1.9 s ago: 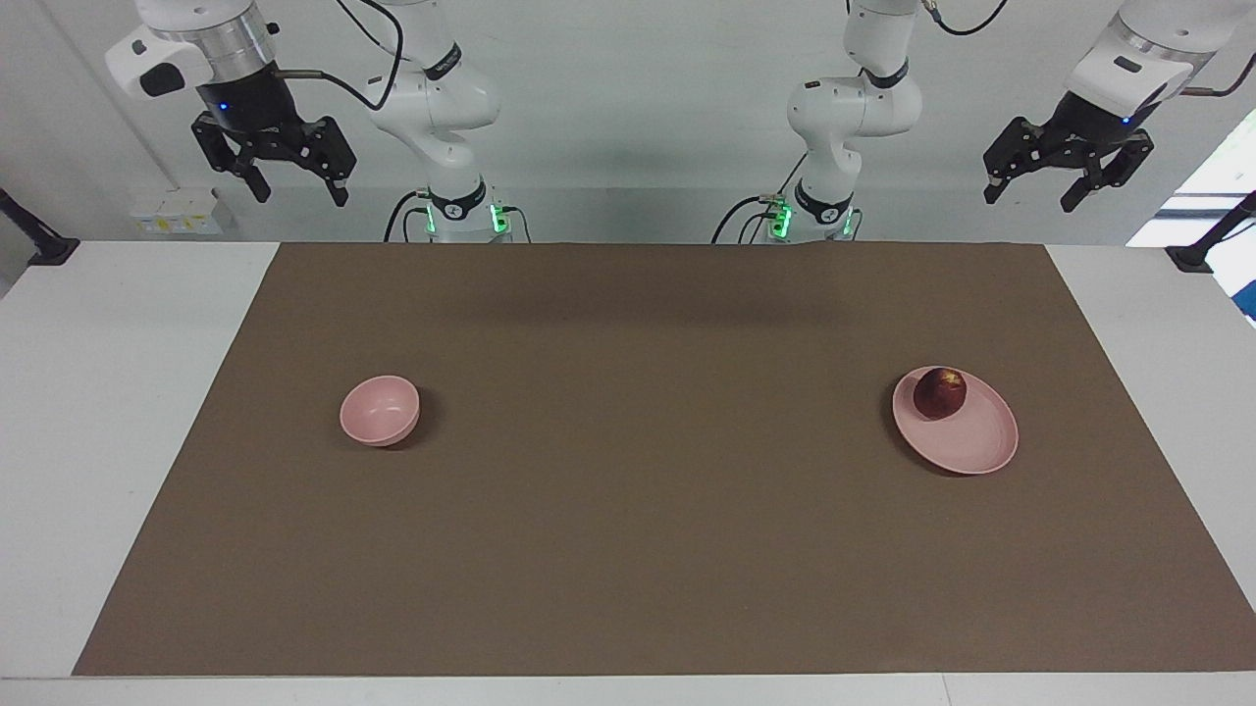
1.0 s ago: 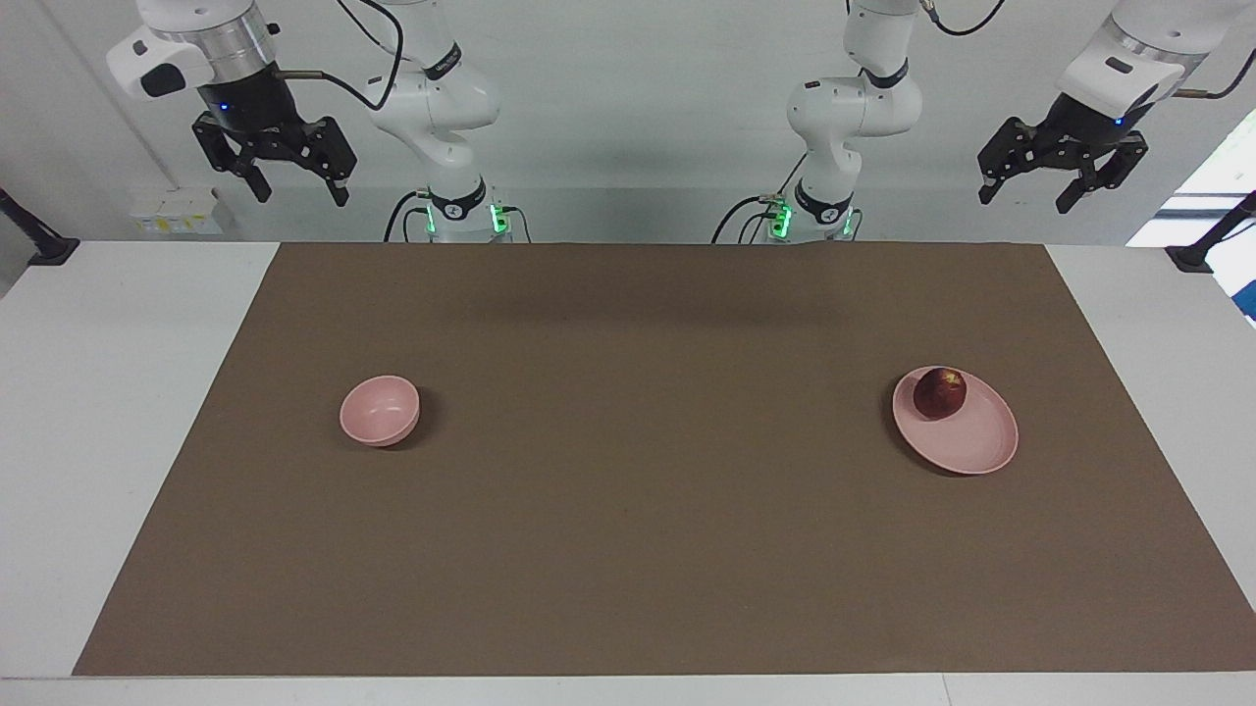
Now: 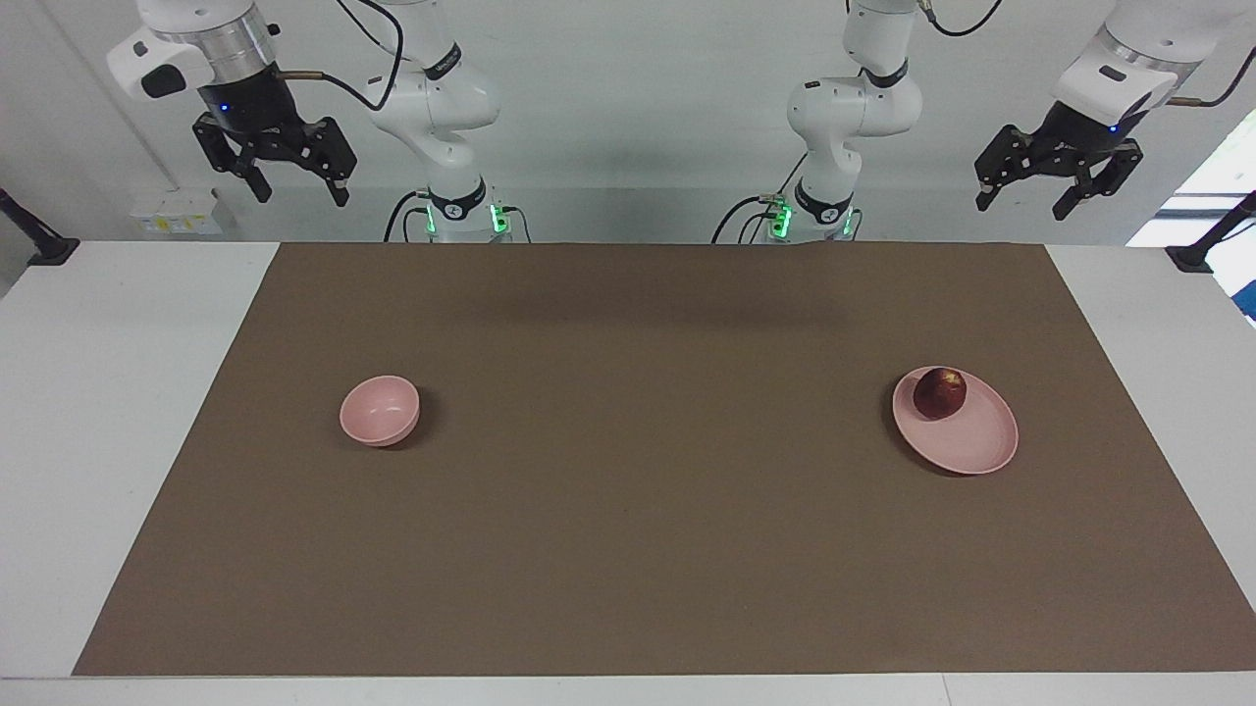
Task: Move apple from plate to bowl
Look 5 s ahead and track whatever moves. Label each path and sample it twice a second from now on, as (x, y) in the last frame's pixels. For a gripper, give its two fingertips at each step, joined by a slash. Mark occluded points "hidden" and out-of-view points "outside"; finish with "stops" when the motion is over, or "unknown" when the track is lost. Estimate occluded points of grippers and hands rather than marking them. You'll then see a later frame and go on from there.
dark red apple: (940, 392) (940, 392) (940, 392) (940, 392) (940, 392) (939, 393) (941, 393) (941, 391) (876, 372) (783, 341) (710, 306)
robot's left gripper: (985, 205)/(1056, 213) (975, 228)/(1044, 236) (944, 294)/(1008, 301) (932, 343)/(992, 350) (920, 385)/(976, 391) (913, 391)/(967, 397) (923, 394)/(964, 399) (927, 388)/(969, 394) (862, 364)/(897, 376) (772, 334)/(798, 353) (706, 290)/(725, 313)
robot's right gripper: (268, 197)/(340, 201) (268, 197)/(340, 201) (268, 197)/(340, 201) (267, 197)/(340, 201) (267, 197)/(340, 201) (268, 197)/(340, 201) (267, 197)/(340, 201) (267, 192)/(339, 195) (287, 194)/(358, 193) (344, 217)/(403, 212) (408, 208)/(453, 211)

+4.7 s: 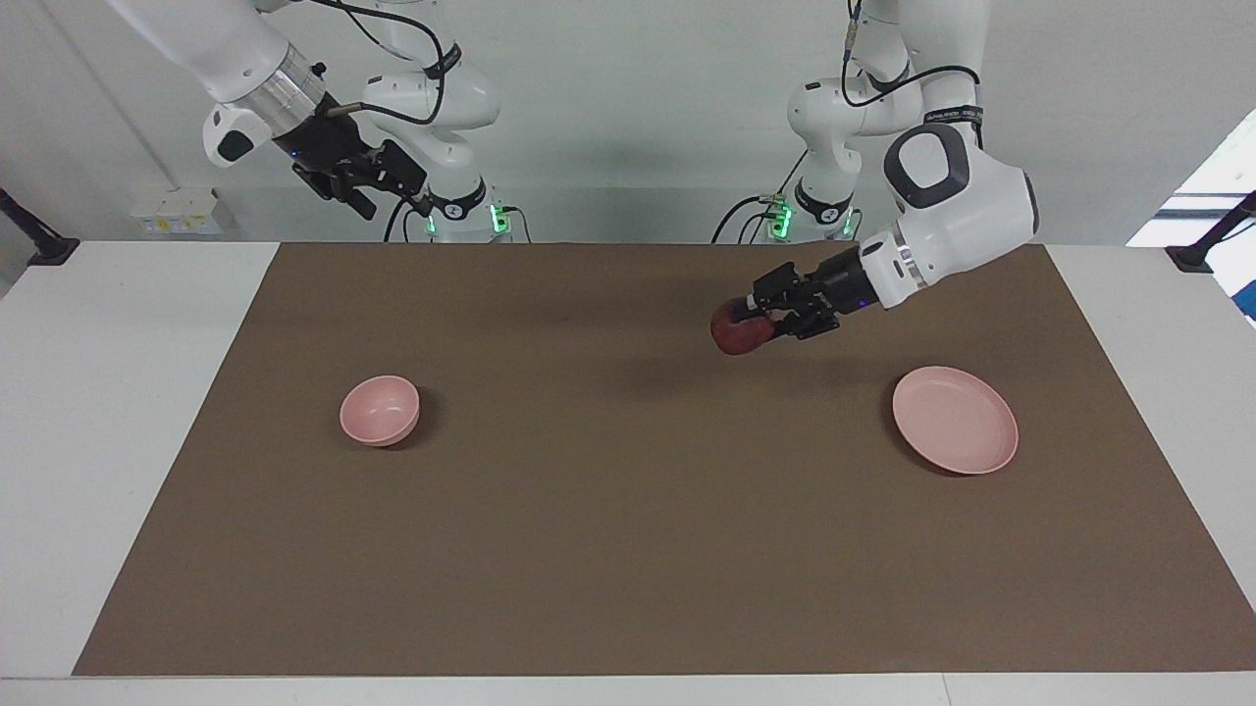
dark red apple: (742, 326) (683, 289) (634, 265) (620, 252) (609, 248) (600, 243) (600, 243) (601, 243) (603, 243) (603, 244) (589, 251)
robot's left gripper: (736, 318)/(759, 338) (682, 275)/(698, 300) (630, 249)/(641, 277) (622, 235)/(631, 266) (609, 230)/(620, 262) (598, 226)/(611, 258) (596, 226)/(609, 257) (595, 224)/(608, 256) (598, 226)/(611, 257) (597, 222)/(612, 257) (619, 225)/(635, 268)
robot's right gripper: (374, 214)/(427, 211) (442, 203)/(479, 213) (502, 187)/(528, 208) (525, 212)/(547, 240) (532, 229)/(553, 259) (565, 237)/(588, 269) (581, 236)/(606, 266) (589, 237)/(615, 267) stops

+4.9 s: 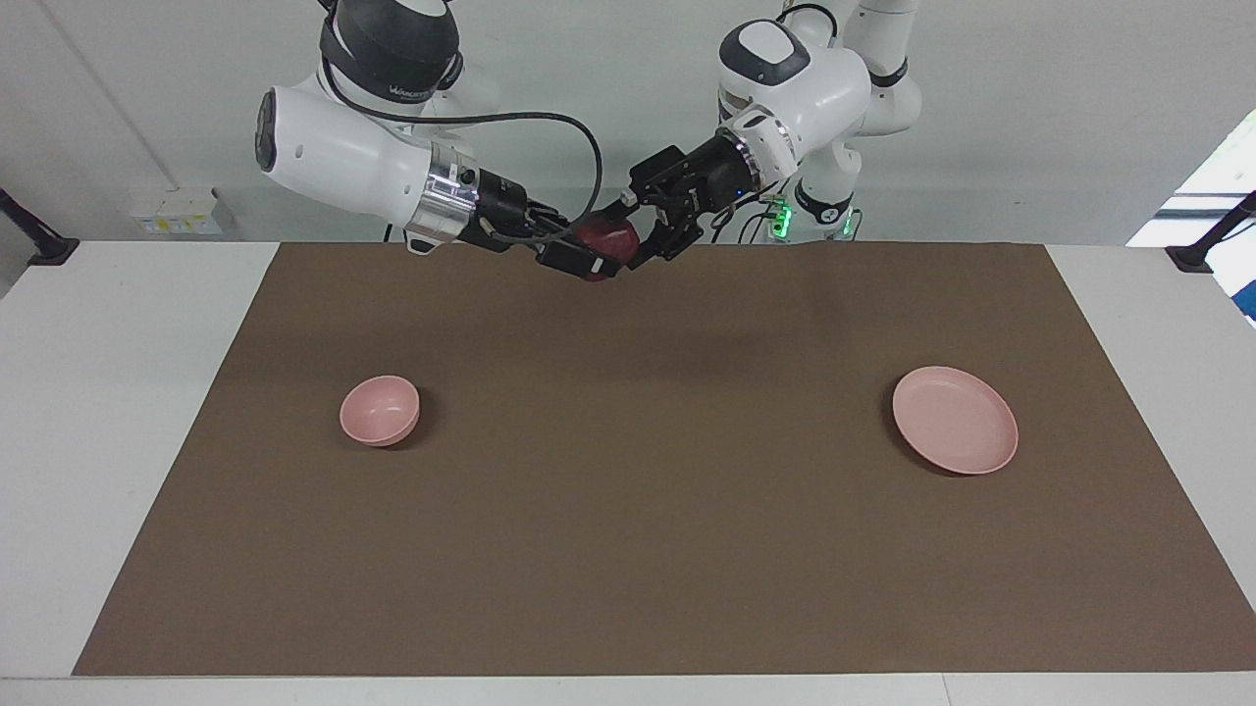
dark red apple: (605, 245) (545, 270) (481, 300) (406, 354) (383, 386) (378, 406) stops
robot's left gripper: (609, 219)/(626, 263) (634, 234)/(648, 276) (665, 257)/(682, 297) (704, 281)/(723, 319) (726, 312)/(766, 335) (821, 332)/(878, 340) (922, 277)/(990, 282) (967, 209)/(1037, 214) stops
robot's right gripper: (594, 242)/(617, 268) (565, 255)/(588, 278) (467, 303)/(506, 310) (387, 366)/(433, 360) (363, 396)/(411, 386) (359, 416)/(407, 407) stops

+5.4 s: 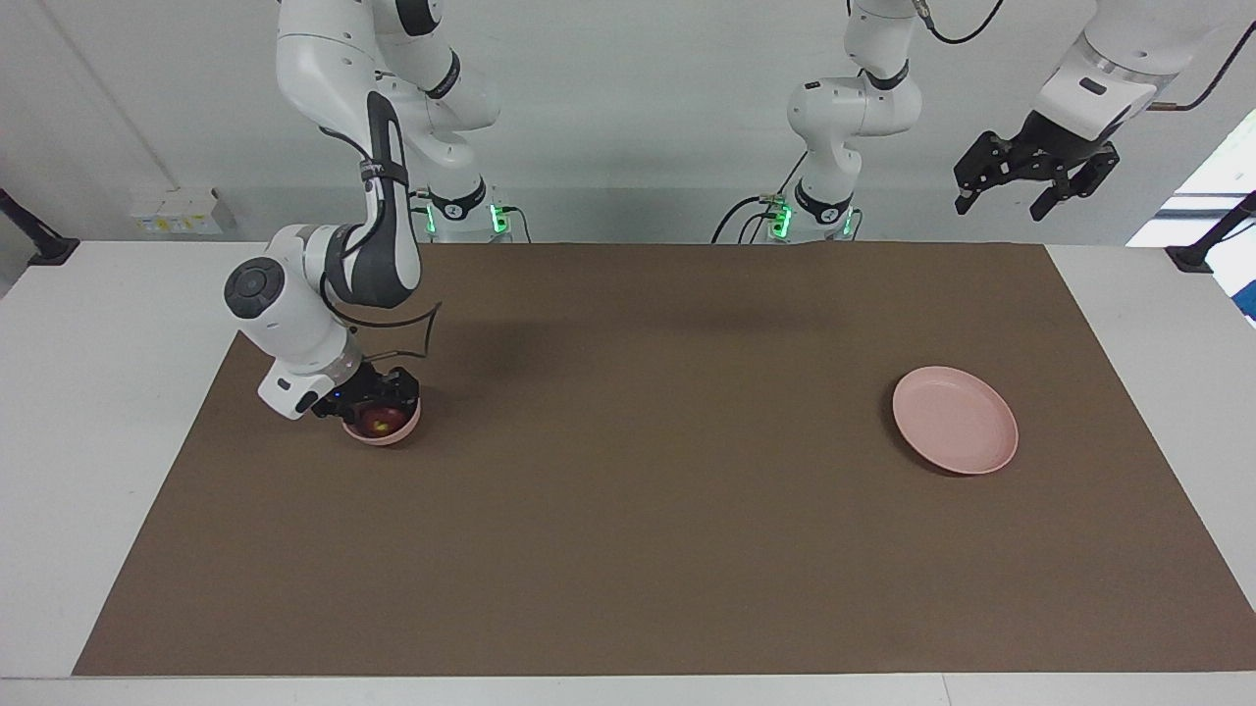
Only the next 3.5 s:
robot's right gripper: (353, 420)/(408, 409) (342, 405)/(400, 396) (325, 339)/(387, 338) (291, 263)/(358, 264) (263, 203)/(334, 205) (248, 198)/(321, 203) (254, 186)/(331, 188) (252, 185)/(328, 187)

